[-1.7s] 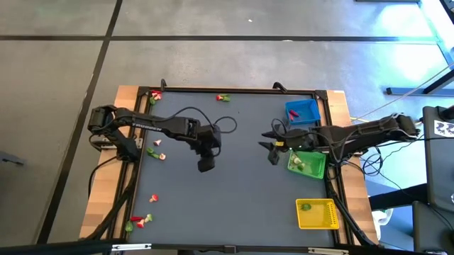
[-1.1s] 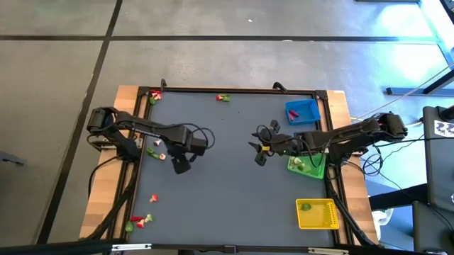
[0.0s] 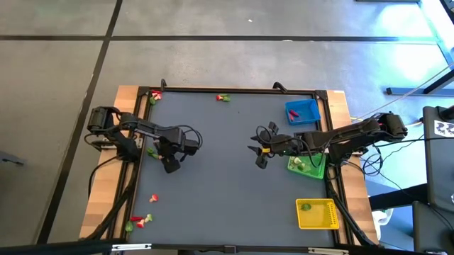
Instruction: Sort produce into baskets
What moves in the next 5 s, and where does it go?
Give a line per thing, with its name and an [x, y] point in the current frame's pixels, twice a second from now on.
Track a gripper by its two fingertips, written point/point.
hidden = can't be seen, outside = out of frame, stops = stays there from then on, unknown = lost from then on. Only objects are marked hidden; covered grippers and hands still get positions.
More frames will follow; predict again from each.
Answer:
red-capped toy mushroom: hidden hidden hidden [171, 160] [171, 160] hidden hidden hidden hidden [225, 159] [242, 156]
robot's left gripper: [161, 153]/[163, 159] [162, 157]/[162, 157] [175, 156]/[175, 156] [176, 157]/[176, 157] [172, 155]/[174, 161] [170, 157]/[172, 163] [169, 158]/[171, 164] [171, 160]/[171, 160] [192, 160]/[193, 161] [225, 160]/[225, 161] [243, 156]/[243, 157]
robot's right gripper: [248, 146]/[251, 139] [248, 146]/[251, 139] [248, 146]/[251, 138] [248, 146]/[251, 139] [248, 146]/[251, 139] [248, 146]/[251, 139] [248, 146]/[252, 139] [248, 146]/[252, 139] [248, 146]/[251, 139] [246, 154]/[250, 142] [240, 162]/[241, 152]

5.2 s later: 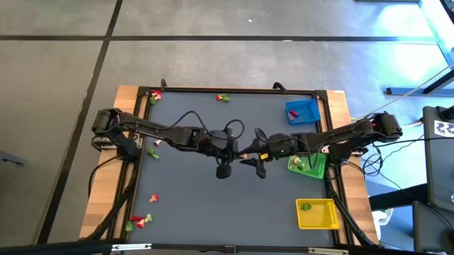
red-capped toy mushroom: [244, 156] [243, 156] [260, 150] hidden hidden hidden hidden hidden hidden [308, 161] [308, 161]
robot's left gripper: [243, 157]/[243, 158] [243, 155]/[242, 158] [240, 152]/[239, 160] [237, 153]/[237, 161] [237, 153]/[237, 161] [237, 153]/[237, 161] [237, 153]/[237, 161] [237, 153]/[236, 161] [237, 153]/[236, 161] [225, 152]/[225, 159] [186, 142]/[189, 150]
robot's right gripper: [240, 162]/[240, 154] [241, 160]/[241, 159] [261, 152]/[261, 151] [297, 150]/[298, 149] [300, 159]/[301, 158] [300, 163]/[305, 158] [303, 165]/[309, 158] [300, 167]/[306, 161] [305, 171]/[310, 165] [288, 160]/[293, 154] [251, 151]/[255, 144]

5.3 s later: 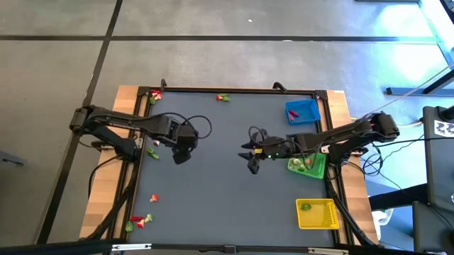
brown-capped toy mushroom: [157, 142] [157, 142] hidden hidden hidden hidden hidden hidden [221, 154] [222, 157] [223, 160]
robot's left gripper: [177, 138]/[181, 145] [162, 137]/[166, 143] [156, 140]/[161, 145] [154, 143]/[158, 148] [159, 144]/[160, 146] [163, 145]/[163, 145] [184, 143]/[184, 143] [208, 151]/[208, 151] [222, 159]/[222, 159] stops
robot's right gripper: [238, 155]/[241, 148] [233, 165]/[235, 158] [233, 165]/[235, 158] [233, 165]/[235, 158] [233, 164]/[235, 157] [233, 164]/[235, 157] [233, 164]/[235, 157] [231, 164]/[233, 157] [225, 161]/[226, 153] [224, 163]/[224, 155] [225, 160]/[225, 160]

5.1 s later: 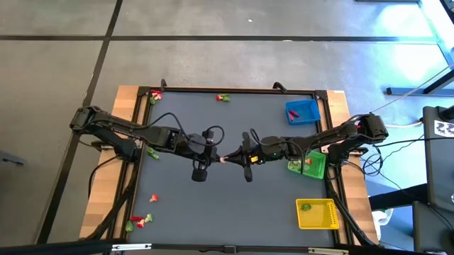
brown-capped toy mushroom: [223, 160] [236, 160] [267, 159] hidden hidden hidden [300, 161] stops
robot's left gripper: [222, 160]/[222, 161] [221, 157]/[219, 165] [221, 156]/[220, 164] [221, 156]/[220, 164] [221, 156]/[220, 164] [219, 156]/[218, 164] [220, 156]/[219, 164] [218, 157]/[217, 165] [202, 148]/[201, 159] [175, 142]/[176, 153] [155, 144]/[157, 154]
robot's right gripper: [225, 160]/[225, 160] [237, 159]/[237, 159] [267, 159]/[267, 158] [297, 158]/[297, 157] [302, 155]/[302, 154] [307, 160]/[307, 159] [303, 162]/[308, 158] [280, 166]/[283, 161] [273, 164]/[276, 158] [273, 162]/[275, 156] [272, 160]/[275, 154]

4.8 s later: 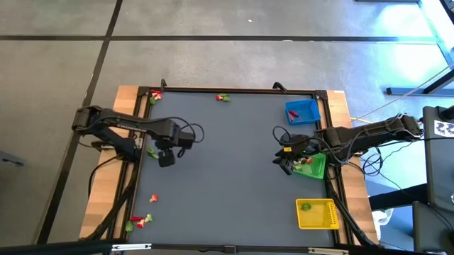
green toy broccoli: [150, 151] [150, 151] [151, 151] [151, 149] [152, 149] hidden hidden [208, 141] [219, 142] [229, 144] [237, 145]
robot's left gripper: [162, 142]/[164, 152] [153, 145]/[154, 155] [151, 146]/[151, 156] [151, 146]/[151, 154] [150, 147]/[151, 151] [154, 147]/[154, 149] [181, 142]/[181, 144] [212, 143]/[212, 146] [231, 145]/[230, 148] [237, 145]/[237, 148] [237, 145]/[237, 149]
robot's right gripper: [273, 162]/[275, 156] [272, 160]/[275, 154] [272, 160]/[275, 154] [272, 159]/[275, 153] [272, 159]/[275, 153] [272, 159]/[275, 153] [271, 161]/[274, 155] [255, 165]/[258, 154] [240, 154]/[241, 144] [237, 151]/[238, 144] [238, 148]/[238, 148]

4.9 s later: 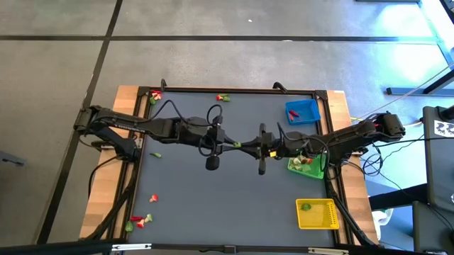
green toy broccoli: [237, 145] [239, 148] [262, 174] [281, 198] hidden hidden hidden [316, 215] stops
robot's left gripper: [237, 145]/[237, 148] [235, 144]/[234, 153] [231, 147]/[230, 155] [231, 148]/[231, 156] [232, 148]/[231, 157] [232, 148]/[231, 157] [232, 148]/[231, 157] [217, 150]/[216, 158] [184, 149]/[185, 157] [159, 151]/[161, 158] [156, 152]/[159, 158]
robot's right gripper: [238, 148]/[238, 147] [241, 152]/[241, 151] [264, 178]/[264, 177] [290, 207]/[290, 206] [313, 211]/[314, 210] [318, 212]/[320, 210] [312, 217]/[316, 211] [278, 190]/[281, 182] [269, 177]/[272, 168] [266, 179]/[269, 171] [265, 178]/[269, 170]

